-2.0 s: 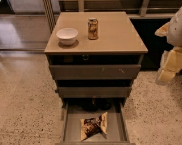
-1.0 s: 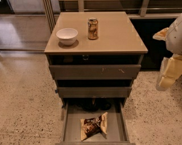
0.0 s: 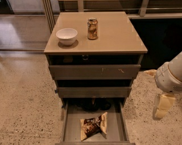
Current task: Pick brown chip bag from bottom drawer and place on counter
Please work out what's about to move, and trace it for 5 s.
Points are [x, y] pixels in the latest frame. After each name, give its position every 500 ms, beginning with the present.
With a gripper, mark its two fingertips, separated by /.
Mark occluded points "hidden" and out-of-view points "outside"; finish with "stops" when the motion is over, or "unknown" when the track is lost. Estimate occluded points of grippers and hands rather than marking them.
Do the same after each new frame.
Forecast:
robot gripper: [144, 72]/[157, 118] [144, 76]/[156, 121] [143, 80]/[155, 124] [138, 86]/[150, 125] [134, 91]/[145, 127] [129, 96]/[140, 129] [122, 101]/[133, 132] [116, 103]/[128, 134] [112, 104]/[125, 136] [109, 106]/[122, 137] [107, 106]/[119, 137]

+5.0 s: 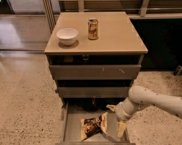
robot gripper: [107, 106]/[119, 137] [103, 105]/[115, 134] [102, 105]/[112, 132] [100, 106]/[109, 131] [97, 107]/[107, 131] [96, 108]/[106, 131] [95, 110]/[106, 133] [91, 111]/[102, 133] [89, 111]/[99, 132] stops

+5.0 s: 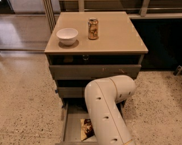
brown chip bag: [94, 126] [94, 126] [94, 127] [95, 127] [95, 126] [95, 126] [96, 127] [97, 124] [98, 119] [99, 115] [100, 112]
robot gripper: [88, 112]/[98, 133] [92, 116]/[100, 135] [94, 118]/[101, 135] [98, 123]/[101, 130] [99, 124]/[101, 128] [100, 125]/[101, 127] [101, 125]/[102, 127] [103, 121]/[104, 123] [104, 115]/[105, 118] [106, 110]/[107, 113] [107, 106]/[109, 109]

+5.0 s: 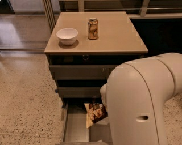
brown chip bag: [100, 112] [102, 108] [102, 103] [102, 99] [103, 92] [104, 91] [106, 86] [107, 77] [106, 67] [108, 61] [111, 56]
robot gripper: [107, 106]/[109, 109] [109, 102]/[110, 105] [110, 97]/[111, 100] [110, 92]/[111, 95] [112, 84]/[113, 87] [113, 83]/[114, 85] [116, 78]/[117, 81] [117, 67]/[118, 71] [115, 56]/[117, 59] [118, 49]/[120, 53] [121, 43]/[123, 46]

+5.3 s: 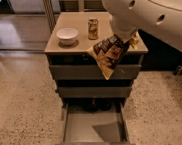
brown chip bag: [113, 52] [111, 46] [110, 40] [108, 36] [107, 37] [106, 34] [106, 32] [106, 33] [106, 36] stops
robot gripper: [123, 38]/[125, 42] [121, 32]/[124, 36] [120, 26]/[122, 30] [118, 23]/[121, 26] [115, 24]/[118, 28] [114, 21]/[117, 25] [112, 18]/[115, 22] [112, 20]/[115, 24] [113, 23]/[116, 26] [113, 24]/[116, 27] [112, 24]/[116, 28]

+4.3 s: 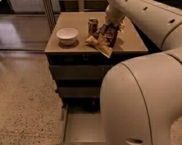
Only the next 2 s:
brown chip bag: [106, 37] [106, 37] [109, 37] [112, 38] [111, 38]
robot gripper: [113, 24]/[116, 27] [112, 24]/[116, 28] [105, 18]/[119, 31] [97, 12]/[122, 34] [96, 11]/[122, 33]

